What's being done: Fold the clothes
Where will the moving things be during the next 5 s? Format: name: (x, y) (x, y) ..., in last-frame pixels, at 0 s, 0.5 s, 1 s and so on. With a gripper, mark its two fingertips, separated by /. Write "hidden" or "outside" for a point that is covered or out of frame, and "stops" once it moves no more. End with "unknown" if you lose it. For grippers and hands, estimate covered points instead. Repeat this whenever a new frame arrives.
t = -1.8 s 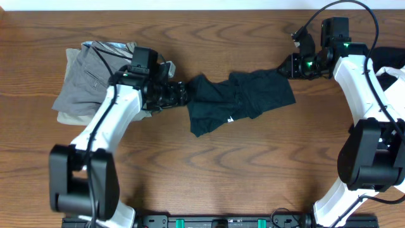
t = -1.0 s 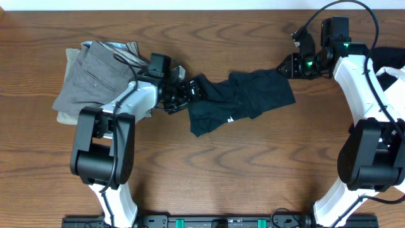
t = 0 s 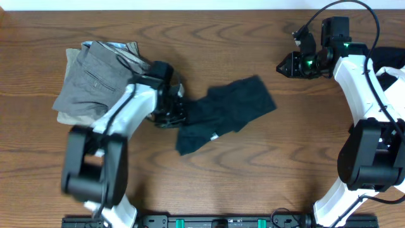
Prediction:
black garment with white logo: (225, 114) (200, 114) (211, 113) (218, 113) (219, 112) (219, 112) (226, 110) (234, 106) stops
robot's left gripper: (185, 125)/(186, 124) (178, 100)/(178, 100) (219, 105)/(219, 105) (227, 113)/(245, 123) (192, 92)/(216, 102) (171, 95)/(197, 102) (171, 95)/(199, 102) (170, 96)/(199, 103) (150, 94)/(179, 96) (146, 95)/(175, 96) (146, 95)/(175, 96)
robot's right gripper: (277, 68)/(282, 69) (277, 65)/(282, 66) (277, 65)/(282, 66) (277, 66)/(282, 67) (257, 77)/(264, 77) (229, 98)/(239, 95) (239, 104)/(239, 104) (252, 93)/(260, 91) (223, 112)/(230, 107) (224, 120)/(229, 116) (237, 113)/(237, 113)

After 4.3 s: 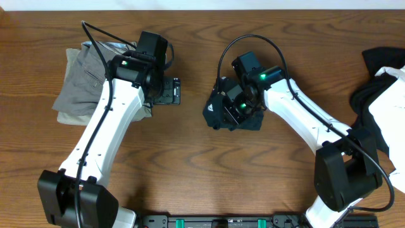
black garment with white logo: (234, 106) (235, 106) (237, 106) (240, 107) (240, 107) (241, 108) (247, 112) (250, 114) stops
robot's left gripper: (146, 96)/(175, 97) (146, 95)/(175, 96) (147, 95)/(176, 96) (161, 95)/(189, 96) (176, 94)/(204, 97) (177, 96)/(204, 99) (189, 102)/(214, 104) (208, 99)/(229, 102) (223, 104)/(224, 105) (213, 108)/(228, 110) (209, 105)/(228, 104)
robot's right gripper: (223, 121)/(229, 116) (227, 120)/(227, 120) (264, 96)/(264, 96) (277, 107)/(283, 106) (247, 91)/(254, 89) (243, 107)/(243, 107) (257, 118)/(265, 116) (261, 92)/(270, 93) (265, 86)/(265, 86) (271, 88)/(277, 90) (255, 120)/(263, 120)

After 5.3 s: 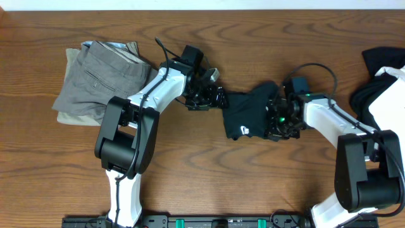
black garment with white logo: (252, 112) (256, 114) (260, 115) (255, 115) (244, 110) (234, 106) (235, 108) (238, 108) (240, 108) (212, 92) (155, 82)
robot's left gripper: (211, 108)/(229, 107) (227, 111)/(247, 110) (242, 116)/(253, 111) (235, 130)/(250, 122) (220, 102)/(236, 93) (209, 107)/(226, 96) (197, 112)/(214, 100) (216, 113)/(235, 103) (225, 115)/(235, 109) (209, 101)/(211, 101) (120, 69)/(121, 69)
robot's right gripper: (266, 135)/(268, 135) (270, 134)/(272, 134) (270, 134)/(272, 134) (268, 133)/(270, 133) (267, 112)/(271, 113) (245, 104)/(248, 104) (246, 112)/(248, 112) (246, 112)/(248, 113) (246, 112)/(248, 113) (255, 101)/(257, 101) (264, 82)/(266, 82)

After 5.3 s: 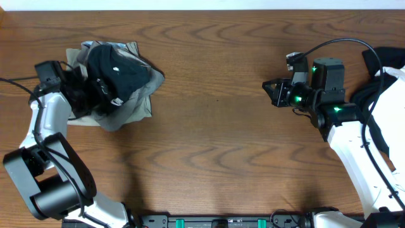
robot's left gripper: (96, 104)/(116, 93) (56, 88)/(87, 72) (83, 93)/(125, 103) (90, 93)/(131, 106) (91, 92)/(131, 104) (91, 92)/(131, 104) (91, 92)/(131, 104) (91, 92)/(131, 104) (92, 93)/(132, 105) (98, 83)/(139, 101) (109, 112)/(148, 127)
robot's right gripper: (263, 84)/(265, 84) (261, 83)/(263, 82) (269, 82)/(289, 69) (273, 102)/(306, 79) (283, 108)/(321, 86) (279, 138)/(314, 122) (274, 135)/(308, 121) stops

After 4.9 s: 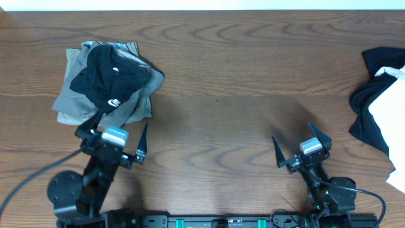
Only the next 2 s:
robot's left gripper: (108, 109)/(147, 124) (114, 123)/(151, 137) (113, 123)/(149, 132) stops

